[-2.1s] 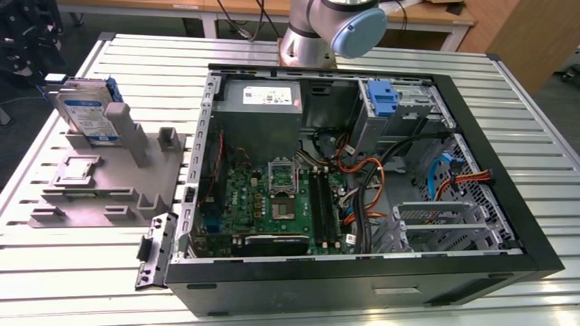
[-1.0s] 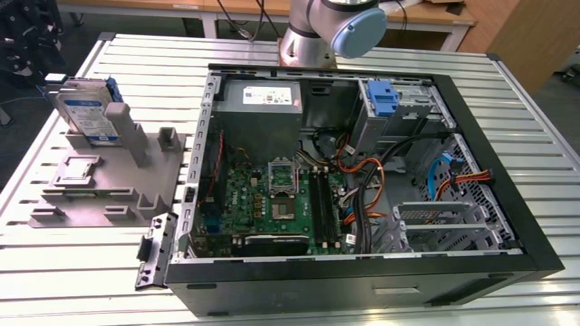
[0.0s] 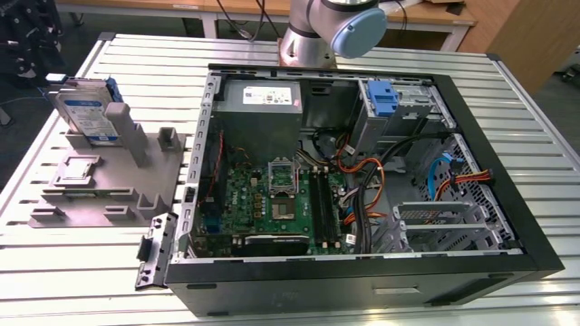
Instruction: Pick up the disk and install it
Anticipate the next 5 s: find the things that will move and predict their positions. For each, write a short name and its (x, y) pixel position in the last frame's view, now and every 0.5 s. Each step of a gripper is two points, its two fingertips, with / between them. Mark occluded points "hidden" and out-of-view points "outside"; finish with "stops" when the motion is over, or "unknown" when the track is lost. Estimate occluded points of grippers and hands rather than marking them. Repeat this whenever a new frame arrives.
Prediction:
gripper: (61, 70)/(44, 88) (62, 72)/(46, 90) (62, 73)/(48, 91) (63, 73)/(49, 91) (61, 75)/(48, 93) (62, 78)/(50, 96) (63, 80)/(51, 98) (64, 80)/(52, 98) (64, 83)/(54, 97) (64, 84)/(55, 99) (66, 86)/(57, 101)

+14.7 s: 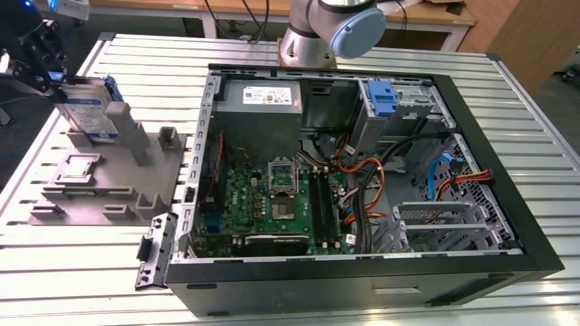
hard disk in blue caddy: (88, 110) (87, 107) (87, 105) (86, 103) (86, 102) (85, 100) (85, 99) stops
gripper: (67, 92)/(60, 104) (65, 90)/(58, 101) (64, 88)/(57, 99) (63, 85)/(55, 97) (61, 83)/(54, 95) (60, 81)/(53, 93) stops

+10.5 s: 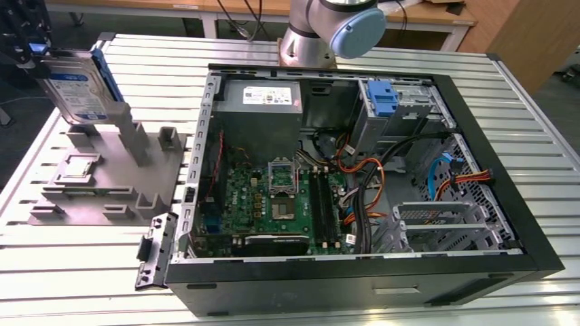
gripper: (51, 68)/(43, 79) (51, 67)/(43, 78) (50, 65)/(42, 77) (49, 64)/(41, 75) (48, 62)/(40, 74) (47, 61)/(39, 72) (46, 60)/(38, 71) stops

